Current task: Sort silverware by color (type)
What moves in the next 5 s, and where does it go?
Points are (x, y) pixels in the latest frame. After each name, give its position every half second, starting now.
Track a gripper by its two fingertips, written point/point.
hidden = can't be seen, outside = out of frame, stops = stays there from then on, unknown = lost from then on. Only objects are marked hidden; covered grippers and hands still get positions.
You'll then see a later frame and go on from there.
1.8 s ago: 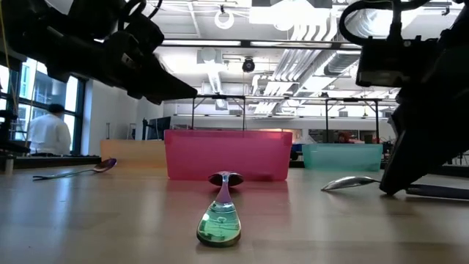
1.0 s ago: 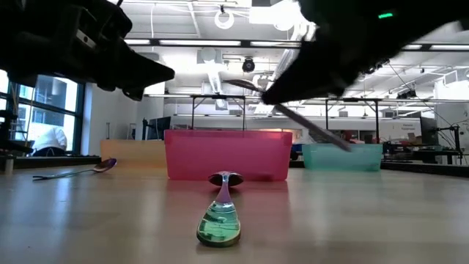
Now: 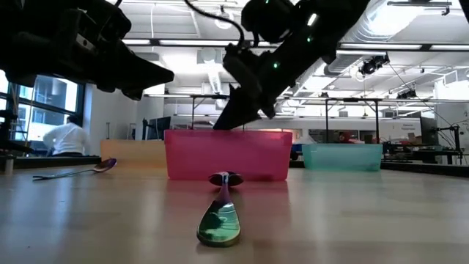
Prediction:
iridescent spoon: (78, 172) (78, 172) (78, 172) (78, 172) (78, 172) (78, 172) (78, 172) (65, 172) (72, 172) (78, 169) (115, 141)
robot's left gripper: (173, 76)/(173, 76) (173, 78)/(173, 78) (173, 78)/(173, 78) (174, 90)/(174, 90) (168, 142)/(169, 142) (143, 144)/(147, 145) (98, 151)/(104, 155) (79, 173)/(89, 176) (87, 177)/(88, 179) (100, 170)/(100, 170) (128, 152)/(128, 152)
robot's right gripper: (217, 129)/(217, 129) (215, 138)/(218, 139) (231, 93)/(232, 93) (280, 78)/(280, 78) (283, 86)/(283, 86) (288, 84)/(288, 84) (288, 77)/(288, 77) (287, 77)/(287, 77) (287, 77)/(287, 77) stops

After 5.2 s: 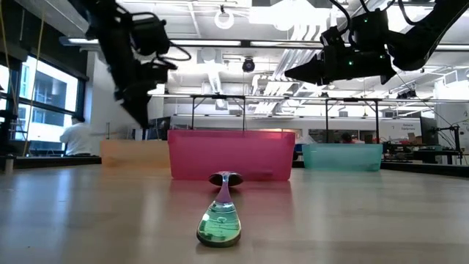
iridescent spoon: (129, 130) (137, 131) (136, 141) hidden hidden hidden hidden hidden hidden hidden hidden
robot's left gripper: (144, 131)/(144, 131) (144, 120)/(144, 120) (145, 140)/(145, 140) (144, 140)/(145, 141) (165, 109)/(165, 109) (193, 110)/(193, 110) (185, 114)/(185, 114) (174, 119)/(174, 119) (171, 122)/(171, 122) stops
robot's right gripper: (285, 75)/(285, 75) (285, 75)/(285, 75) (285, 75)/(285, 75) (285, 76)/(285, 76) (285, 78)/(285, 78) (284, 85)/(284, 85) (264, 88)/(264, 88) (227, 102)/(227, 102) (218, 134)/(222, 135) (226, 152)/(237, 153) (233, 169)/(244, 169)

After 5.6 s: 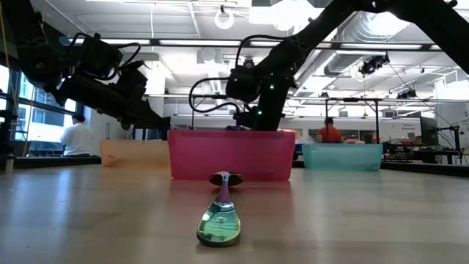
gold spoon: hidden hidden (295, 167) (310, 168) (325, 169) (325, 169) (325, 169) (332, 138) (339, 129) (347, 151) hidden
robot's right gripper: (257, 177)/(260, 177) (295, 161)/(295, 161) (313, 116)/(313, 116) (332, 149)/(333, 149) (320, 157)/(326, 155) (324, 177)/(329, 175) (333, 180)/(333, 180) (330, 149)/(330, 149) (341, 128)/(341, 128) (345, 151)/(345, 151) (339, 145)/(341, 143)

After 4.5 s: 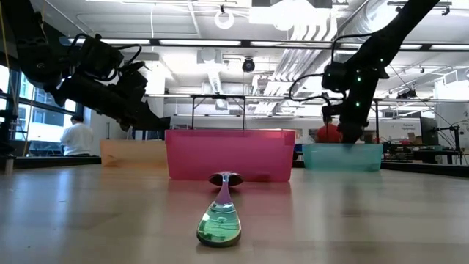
silver spoon with dark handle: hidden hidden hidden hidden hidden hidden hidden hidden hidden (229, 83) (235, 111)
robot's left gripper: (168, 128)/(168, 128) (168, 128)/(168, 128) (172, 127)/(172, 127) (170, 114)/(170, 114) (91, 123)/(84, 119) (5, 156)/outside outside outside (39, 139)/(39, 139) (183, 68)/(183, 68) (206, 103)/(206, 103)
robot's right gripper: (345, 151)/(345, 151) (339, 145)/(341, 143) (312, 118)/(312, 118) (300, 106)/(300, 106) (297, 101)/(297, 101) (296, 99)/(297, 99) stops

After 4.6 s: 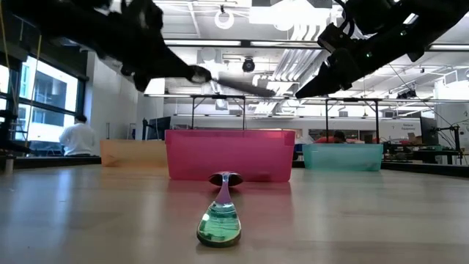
silver spoon with dark handle: (229, 83) (236, 119) (244, 154) (247, 169) stops
iridescent spoon: (221, 210) (221, 210) (221, 210) (221, 210) (221, 210) (221, 210) (235, 208) (252, 202) (258, 198) (228, 188) (186, 114)
robot's left gripper: (191, 71)/(191, 71) (205, 111)/(205, 111) (204, 105)/(205, 104) (190, 86)/(189, 86) (221, 97)/(220, 97) (213, 125)/(211, 125) (232, 172)/(210, 181) (245, 172)/(227, 184) (247, 167)/(231, 177) (224, 186)/(218, 189) (174, 125)/(173, 125)
robot's right gripper: (296, 96)/(296, 96) (296, 97)/(296, 97) (298, 99)/(298, 100) (302, 103)/(302, 103) (322, 108)/(322, 108) (345, 93)/(345, 93) stops

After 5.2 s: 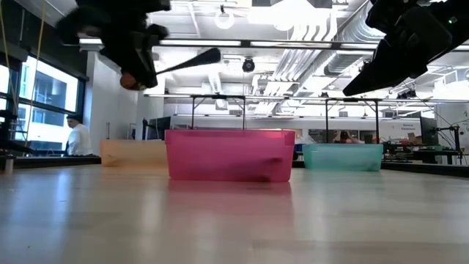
iridescent spoon: (169, 70) (149, 95) (139, 131) hidden hidden hidden hidden hidden hidden hidden hidden
gold utensil: hidden hidden hidden hidden hidden hidden hidden hidden hidden (427, 158) (353, 111)
robot's left gripper: (158, 91)/(157, 91) (133, 99)/(134, 99) (128, 137)/(128, 137) (131, 146)/(132, 147) (149, 132)/(150, 133) (166, 102)/(167, 102) (169, 89)/(169, 89) (169, 88)/(169, 88) (170, 85)/(170, 85) (171, 80)/(171, 80) (172, 77)/(172, 77)
robot's right gripper: (345, 92)/(345, 92) (339, 82)/(339, 82) (335, 75)/(335, 75) (335, 75)/(335, 75) (344, 91)/(344, 92) (382, 95)/(380, 103) (447, 102)/(448, 107) outside outside (437, 148)/(437, 148) (341, 109)/(341, 109)

